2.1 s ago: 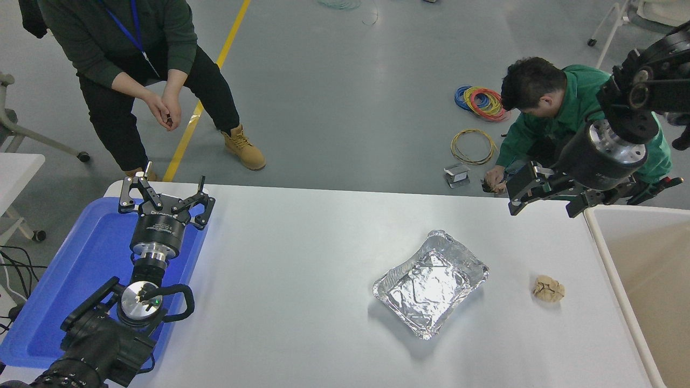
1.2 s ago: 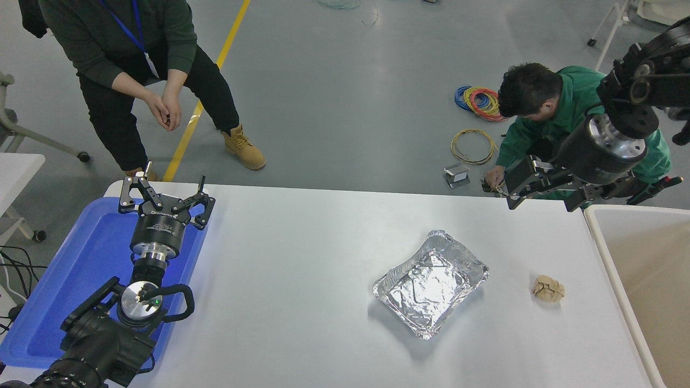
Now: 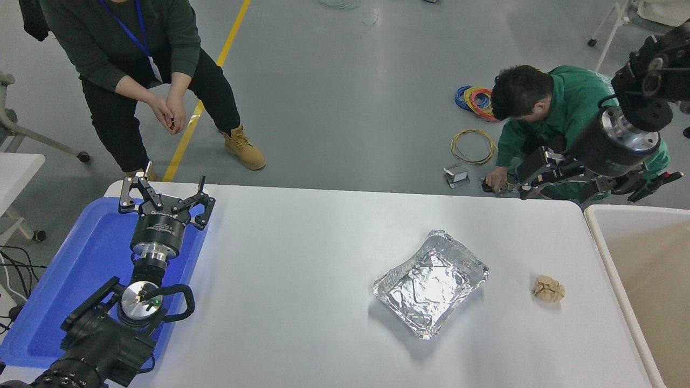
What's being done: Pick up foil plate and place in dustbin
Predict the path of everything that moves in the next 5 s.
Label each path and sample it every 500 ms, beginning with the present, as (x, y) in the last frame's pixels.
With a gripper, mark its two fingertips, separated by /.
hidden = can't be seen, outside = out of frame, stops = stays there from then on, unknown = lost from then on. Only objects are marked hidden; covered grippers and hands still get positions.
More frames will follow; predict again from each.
aluminum foil tray: (431, 285) (431, 285) (431, 285) (431, 285) (431, 285) (431, 285) (433, 291) (439, 295) (452, 265) (480, 221) (514, 185)
robot's right gripper: (524, 193)/(579, 197) (529, 217)/(581, 228) (485, 248)/(527, 268) (471, 272)/(507, 294) (465, 287)/(500, 310) (457, 293)/(485, 314) (462, 302)/(470, 307) (465, 305)/(465, 305) (483, 268)/(483, 268) (513, 212)/(513, 212) (549, 171)/(549, 171)

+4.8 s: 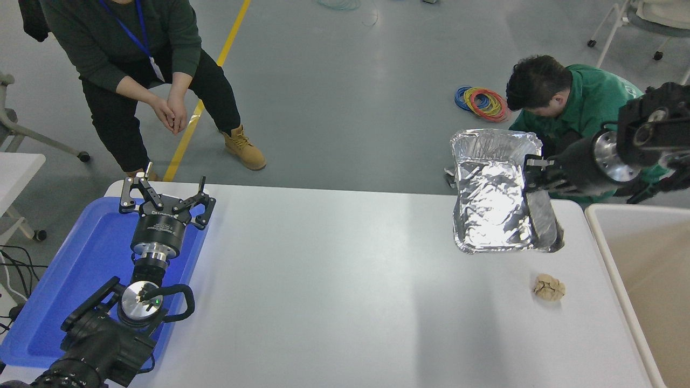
aluminum foil tray: (502, 192) (534, 173) (598, 167) (669, 171) (689, 203) (689, 252) (682, 275) hidden hidden hidden hidden
robot's right gripper: (534, 180)/(534, 180) (564, 163)/(564, 163) (628, 165)/(628, 165) outside outside outside outside outside outside (596, 153)/(642, 169) (531, 157)/(580, 166)

